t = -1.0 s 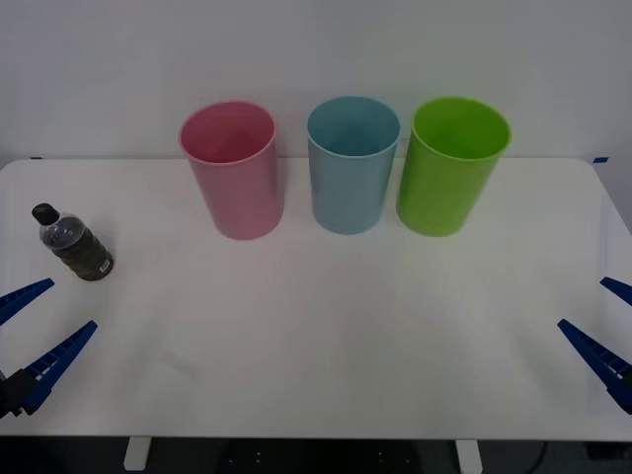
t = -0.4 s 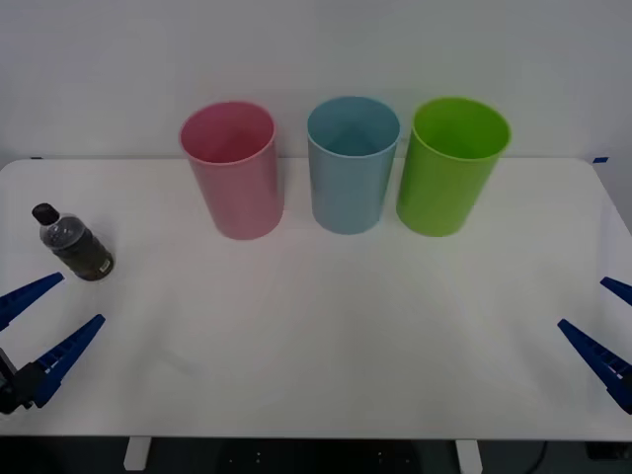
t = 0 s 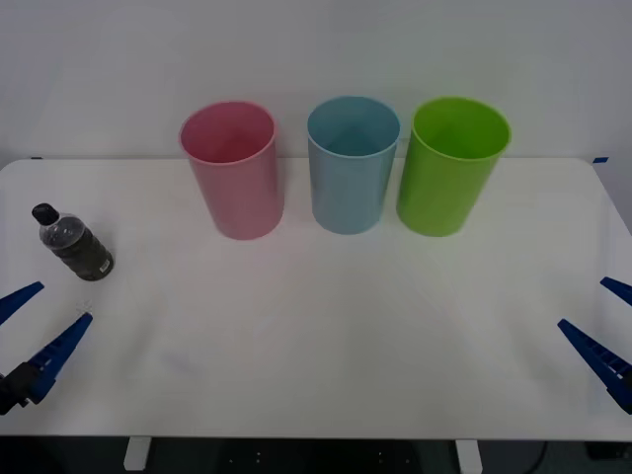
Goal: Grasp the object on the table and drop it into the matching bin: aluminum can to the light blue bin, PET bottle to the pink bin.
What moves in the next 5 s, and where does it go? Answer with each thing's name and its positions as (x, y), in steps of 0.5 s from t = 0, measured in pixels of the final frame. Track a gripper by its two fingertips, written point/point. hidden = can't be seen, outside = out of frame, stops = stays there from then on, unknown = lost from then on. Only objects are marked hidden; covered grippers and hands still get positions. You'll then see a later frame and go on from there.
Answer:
PET bottle with black cap: (75, 245) (75, 245) (75, 245) (75, 245) (75, 245) (75, 245) (75, 245) (78, 244) (83, 242) (86, 240) (74, 225)
robot's left gripper: (84, 314)/(39, 286) (67, 322)/(11, 306) (63, 320)/(2, 318) (64, 302)/(5, 304) (85, 278)/(29, 278) (98, 257)/(44, 257) (109, 243)/(56, 242) (115, 240)/(62, 238) (97, 239)/(81, 238) (99, 237)/(87, 237) (96, 225)/(84, 225)

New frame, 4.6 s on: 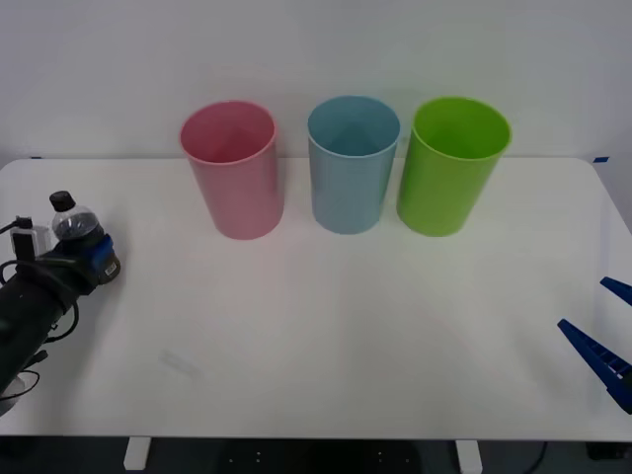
PET bottle with black cap: (87, 240) (71, 221) (55, 202) (52, 158) (78, 107) (152, 69) (189, 61) (208, 104) (227, 167) (230, 181) (230, 181)
robot's left gripper: (100, 235)/(89, 235) (91, 222)/(80, 221) (75, 196)/(63, 195) (68, 145)/(56, 143) (101, 99)/(90, 98) (173, 65)/(163, 63) (211, 60)/(201, 57) (217, 61)/(198, 57) (236, 70)/(190, 58) (205, 86)/(162, 75) (140, 118)/(98, 104)

